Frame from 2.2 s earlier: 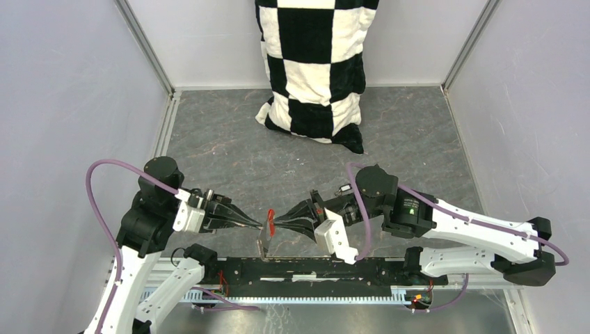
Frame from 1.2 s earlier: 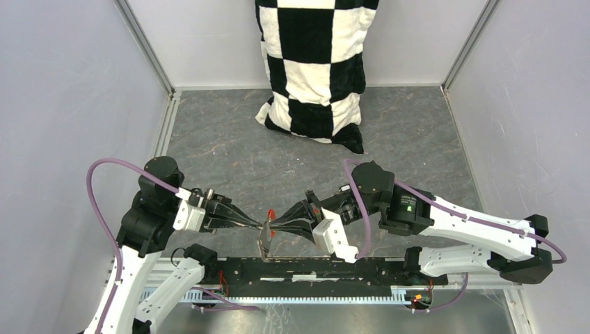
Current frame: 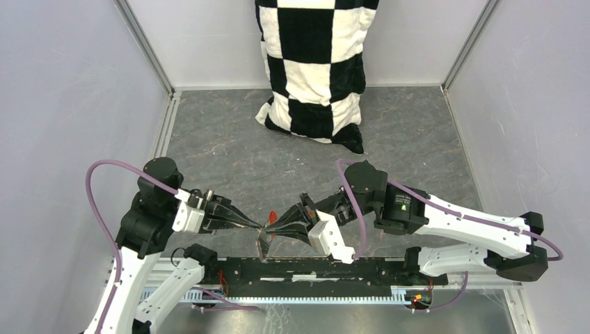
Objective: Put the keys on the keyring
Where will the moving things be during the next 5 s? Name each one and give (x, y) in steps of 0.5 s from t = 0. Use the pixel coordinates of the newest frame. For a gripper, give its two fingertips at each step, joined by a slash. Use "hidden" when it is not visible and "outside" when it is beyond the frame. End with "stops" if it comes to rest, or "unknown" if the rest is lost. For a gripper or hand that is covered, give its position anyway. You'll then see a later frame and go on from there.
metal keyring holder with red handle: (266, 235) (265, 236) (265, 237) (265, 240) (264, 238) (264, 236) (264, 236) (266, 238) (268, 241) (268, 232) (266, 221)
key with green head: hidden hidden hidden hidden hidden hidden hidden hidden (264, 229) (267, 222) (270, 217)
robot's left gripper: (260, 228)/(260, 228) (260, 229)/(260, 229) (260, 229)/(260, 229) (259, 230)/(259, 230) (260, 228)/(260, 228) (260, 226)/(260, 226) (261, 227)/(261, 227) (261, 227)/(261, 227) (261, 226)/(261, 226) (261, 225)/(261, 225) (256, 204)/(257, 210)
robot's right gripper: (266, 232)/(266, 232) (262, 232)/(262, 232) (260, 231)/(260, 231) (254, 230)/(254, 230) (258, 229)/(258, 229) (259, 228)/(259, 228) (254, 229)/(254, 229) (251, 228)/(251, 228) (251, 223)/(251, 223) (256, 215)/(256, 215) (260, 209)/(260, 209)

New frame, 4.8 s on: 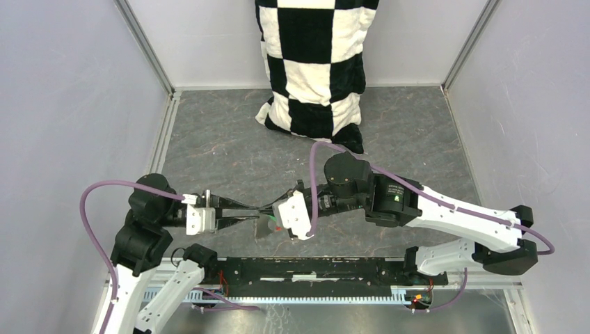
metal keyring holder with red handle: (267, 226) (265, 211) (268, 224) (269, 229) (267, 228) (268, 229) stops
robot's left gripper: (259, 209)/(259, 214) (252, 193)/(255, 205) (259, 214)/(259, 219) (260, 210)/(260, 217) (260, 211)/(260, 215) (260, 214)/(260, 216) (258, 224)/(258, 229) (260, 214)/(258, 230) (259, 220)/(258, 227) stops

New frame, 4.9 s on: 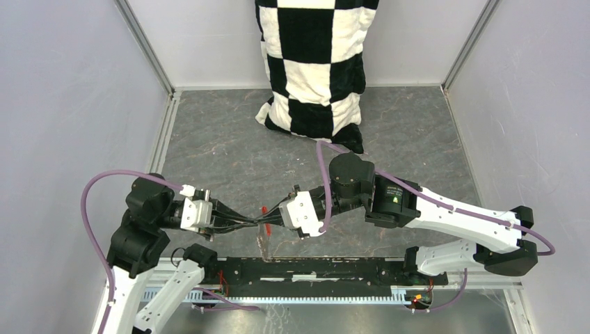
robot's right gripper: (256, 219)/(256, 219) (256, 219)/(256, 219) (255, 222)/(255, 222) (253, 225)/(250, 217) (254, 224)/(247, 207) (253, 224)/(245, 205) (279, 216)/(273, 198) (274, 229)/(270, 217) (269, 232)/(264, 220) (270, 226)/(264, 206) (263, 224)/(260, 213)

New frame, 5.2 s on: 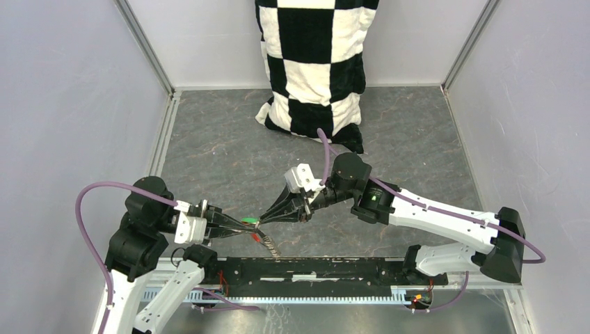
robot's left gripper: (256, 230)/(256, 230) (256, 230)/(256, 230) (256, 230)/(256, 230) (256, 230)/(256, 230) (256, 231)/(256, 231) (256, 231)/(256, 231) (256, 228)/(256, 228) (257, 224)/(257, 224) (255, 210)/(254, 228) (266, 199)/(262, 216) (262, 218)/(258, 230)

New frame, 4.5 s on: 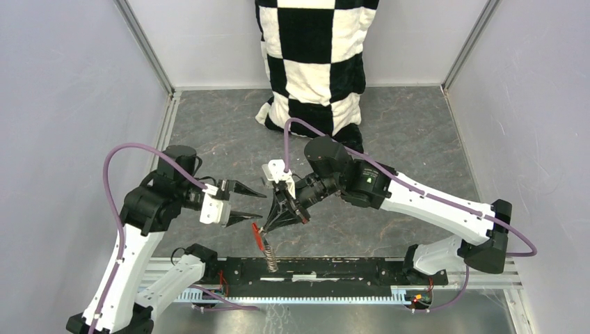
metal keyring holder with red handle: (264, 246) (264, 249) (264, 245) (264, 239) (266, 233) (264, 222) (269, 213) (270, 209) stops
key with green head: hidden hidden hidden hidden (260, 223) (258, 210) (262, 202) (264, 199) (266, 197) (269, 198) (270, 201)
robot's left gripper: (266, 199)/(262, 216) (262, 218)/(258, 230) (260, 224)/(259, 225) (258, 223)/(258, 223) (257, 223)/(257, 223) (256, 223)/(255, 228) (254, 189)/(256, 203) (262, 191)/(263, 202) (262, 192)/(264, 203) (261, 187)/(264, 200) (262, 193)/(263, 206)
robot's right gripper: (265, 229)/(265, 229) (262, 226)/(262, 226) (260, 225)/(260, 225) (265, 219)/(265, 219) (265, 211)/(265, 211) (266, 202)/(266, 202) (270, 196)/(270, 196) stops

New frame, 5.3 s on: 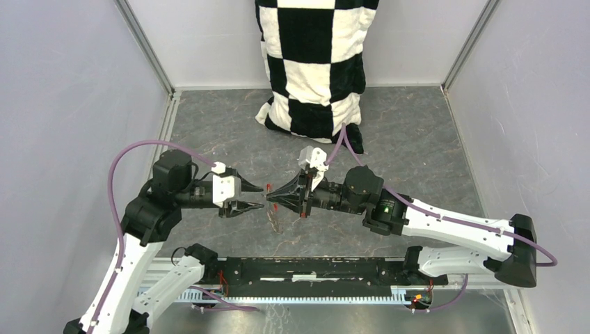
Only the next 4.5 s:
metal keyring holder with red handle: (272, 208) (267, 212) (266, 217) (266, 214) (266, 212) (267, 211) (268, 211) (264, 213) (263, 217) (269, 215)
robot's left gripper: (263, 192)/(264, 205) (264, 203)/(264, 203) (262, 207)/(262, 207) (263, 199)/(263, 199) (262, 201)/(262, 201) (262, 201)/(262, 201) (261, 196)/(261, 202) (258, 194)/(257, 209) (259, 198)/(259, 208) (259, 204)/(259, 207)
robot's right gripper: (267, 196)/(267, 196) (265, 199)/(265, 199) (262, 192)/(264, 185) (264, 193)/(266, 181) (265, 195)/(266, 183) (261, 202)/(262, 192) (260, 197)/(260, 197) (270, 199)/(270, 199) stops

